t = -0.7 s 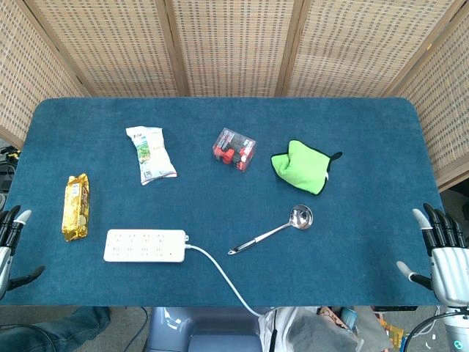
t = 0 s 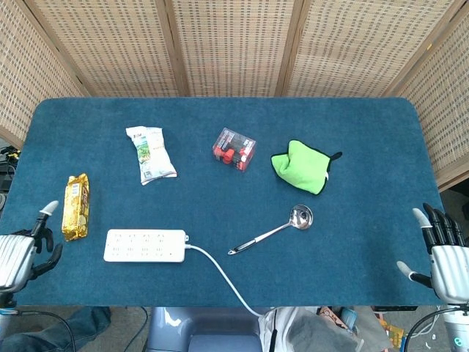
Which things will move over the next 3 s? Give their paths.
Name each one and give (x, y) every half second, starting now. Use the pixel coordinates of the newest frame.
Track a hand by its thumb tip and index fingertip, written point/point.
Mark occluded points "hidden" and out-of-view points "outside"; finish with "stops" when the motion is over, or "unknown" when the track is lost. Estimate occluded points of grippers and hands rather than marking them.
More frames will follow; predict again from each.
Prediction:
left robot hand: (61, 245)/(57, 202) (121, 255)/(141, 241) (149, 258)/(164, 247) (154, 253)/(168, 242) (156, 253)/(169, 241) (136, 243)/(150, 225) (78, 227)/(90, 193)

